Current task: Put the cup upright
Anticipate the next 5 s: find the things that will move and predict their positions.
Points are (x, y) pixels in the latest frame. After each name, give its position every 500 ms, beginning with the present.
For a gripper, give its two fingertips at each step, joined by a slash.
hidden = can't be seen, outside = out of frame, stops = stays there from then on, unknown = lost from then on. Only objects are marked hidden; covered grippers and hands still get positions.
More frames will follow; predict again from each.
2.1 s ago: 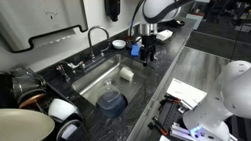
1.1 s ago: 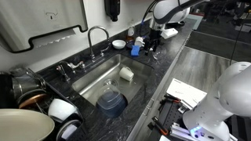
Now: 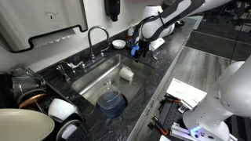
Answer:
gripper: (143, 57)/(137, 62) (143, 56)/(137, 62) (138, 59)/(130, 63) (135, 62)/(126, 67) (132, 63)/(125, 68) (129, 68)/(124, 73) (129, 70)/(123, 75) (128, 70)/(123, 76) (127, 71)/(122, 76) (127, 71)/(122, 76) (125, 72)/(120, 78)

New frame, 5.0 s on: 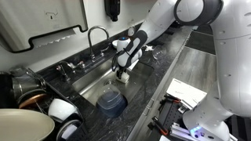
cream mug: (123, 77) (122, 78) (121, 79) (120, 81) stops
gripper: (125, 72)/(120, 78) (122, 73)/(118, 79) (122, 74)/(118, 80) (117, 77)/(113, 84) (119, 81)/(115, 88) (122, 77)/(118, 84) (127, 70)/(124, 78) (127, 63)/(127, 71) (128, 66)/(129, 74) (128, 65)/(129, 73) (123, 64)/(128, 71)

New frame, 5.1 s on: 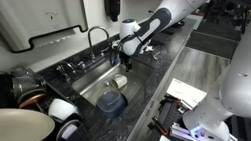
gripper: (122, 64)/(127, 71) (115, 67)/(122, 72) (115, 70)/(123, 73) (115, 68)/(122, 71) (114, 69)/(122, 72) (116, 70)/(123, 74) (119, 70)/(125, 75) (117, 69)/(124, 74) (114, 70)/(121, 75) (113, 73)/(119, 78) (114, 75)/(118, 77)

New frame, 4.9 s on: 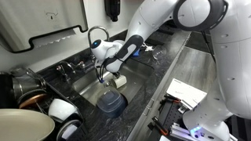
cream mug: (119, 81) (118, 82) (119, 82) (121, 82) (123, 80) (124, 79) (122, 78) (120, 80) (119, 78) (118, 76) (118, 75)
gripper: (114, 75)/(118, 77) (116, 76)/(117, 77) (115, 77)/(116, 78) (117, 77)/(118, 79) (123, 75)/(124, 76) (123, 73)/(124, 74) (120, 74)/(121, 75) (120, 74)/(121, 76) (121, 72)/(121, 74) (120, 71)/(120, 72) (121, 70)/(121, 71)

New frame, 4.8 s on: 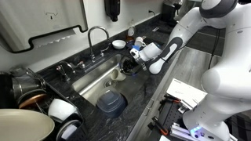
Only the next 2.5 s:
cream mug: (118, 75) (118, 75) (119, 76) (121, 77) (123, 78) (125, 80)
gripper: (121, 70)/(121, 72) (121, 70)/(122, 71) (123, 72)/(123, 74) (126, 75)/(126, 76) (128, 77)/(128, 79) (133, 79)/(133, 84)

